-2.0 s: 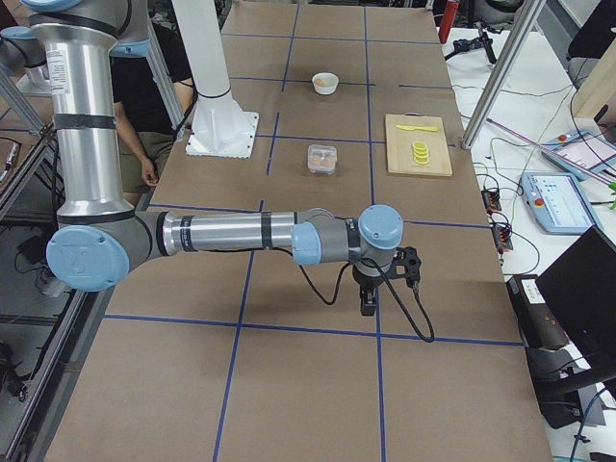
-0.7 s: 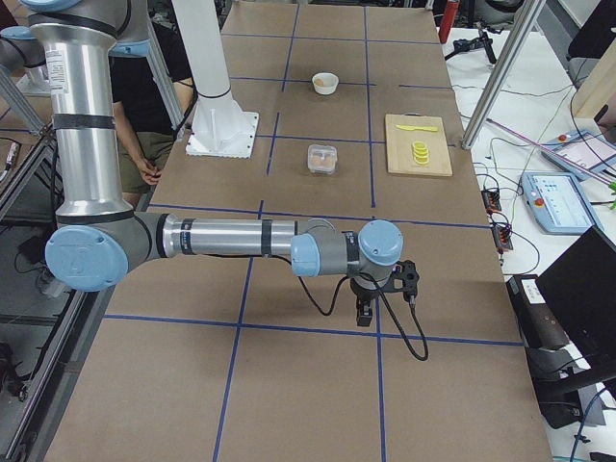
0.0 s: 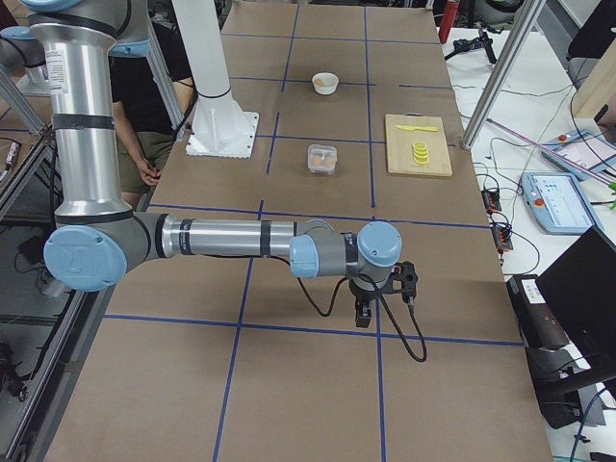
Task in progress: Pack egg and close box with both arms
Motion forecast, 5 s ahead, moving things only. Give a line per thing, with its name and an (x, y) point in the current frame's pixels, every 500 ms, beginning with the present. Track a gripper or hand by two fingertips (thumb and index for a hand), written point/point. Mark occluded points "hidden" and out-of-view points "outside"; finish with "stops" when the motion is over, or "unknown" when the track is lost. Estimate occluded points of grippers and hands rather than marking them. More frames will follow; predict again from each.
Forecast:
robot's left gripper: outside (363, 1)/(358, 7) (352, 30)/(350, 35) (336, 58)/(339, 65) (322, 70)/(332, 77) (317, 77)/(328, 83) (316, 78)/(327, 85) (317, 80)/(327, 87) stops
robot's right gripper: (359, 287)/(359, 320) (359, 287)/(359, 320) (358, 288)/(359, 321) (359, 298)/(361, 331) (357, 300)/(358, 334) (357, 298)/(358, 332) (358, 294)/(359, 327) stops

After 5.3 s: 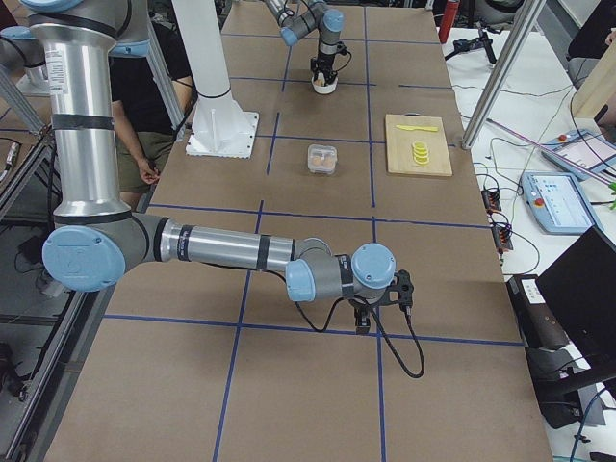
brown egg: (321, 83) (319, 82) (321, 83) (326, 88) (332, 94) (333, 106) (324, 130) (318, 145) (318, 150) stops
human hand (person's right) on the left: (157, 173)/(156, 181) (157, 173)/(156, 181) (157, 173)/(156, 181) (157, 173)/(156, 181) (158, 173)/(156, 181) (160, 169)/(158, 177) (166, 157)/(164, 166) (167, 156)/(165, 164) (161, 167)/(159, 175) (157, 175)/(155, 182) (155, 174)/(153, 181)
robot's left gripper: (314, 84)/(323, 90) (312, 85)/(321, 92) (311, 84)/(318, 90) (315, 77)/(322, 83) (328, 82)/(335, 87) (332, 115)/(337, 118) (317, 142)/(318, 144) (316, 148)/(317, 150) (317, 148)/(318, 151) (321, 144)/(322, 149) (338, 122)/(339, 125)
robot's right gripper: (358, 291)/(359, 324) (358, 290)/(359, 324) (358, 290)/(360, 323) (358, 289)/(360, 322) (360, 287)/(362, 320) (361, 284)/(364, 317) (360, 284)/(363, 317) (359, 285)/(362, 318) (359, 286)/(361, 319) (359, 284)/(361, 316) (359, 250)/(359, 279)

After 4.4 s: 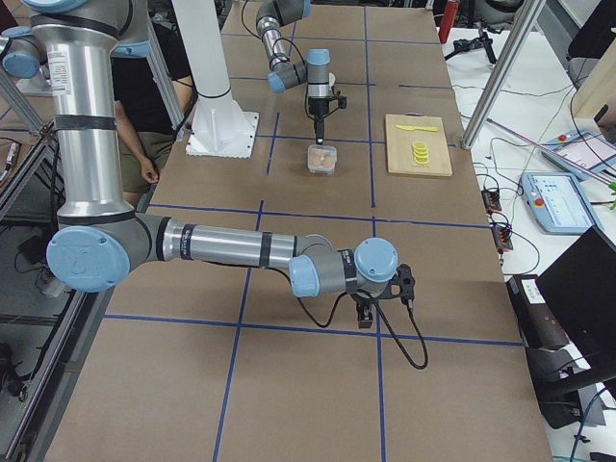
human hand (person's right) on the left: (157, 175)/(155, 182) (156, 175)/(154, 181) (151, 174)/(149, 181) (142, 175)/(137, 183) (132, 179)/(127, 187) (125, 197)/(121, 206) (112, 229)/(109, 240) (83, 297)/(76, 311) (58, 359)/(47, 376) outside outside
human hand (person's left) on the right: outside outside outside outside (155, 177)/(157, 184) (148, 190)/(150, 199) (143, 200)/(145, 209) outside outside outside outside
robot's left gripper: (318, 146)/(319, 150) (333, 131)/(334, 135) (356, 94)/(355, 99) (369, 58)/(365, 63) (371, 49)/(367, 55) (371, 40)/(366, 46) (373, 15)/(366, 23) outside/(364, 8) outside/(356, 6) stops
robot's right gripper: (359, 286)/(361, 318) (360, 262)/(361, 293) (357, 222)/(355, 249) (336, 179)/(332, 202) (325, 128)/(320, 147) (340, 126)/(334, 145) (357, 178)/(355, 199) (378, 255)/(381, 285) (380, 295)/(385, 328) (380, 300)/(385, 334) (377, 300)/(382, 334)

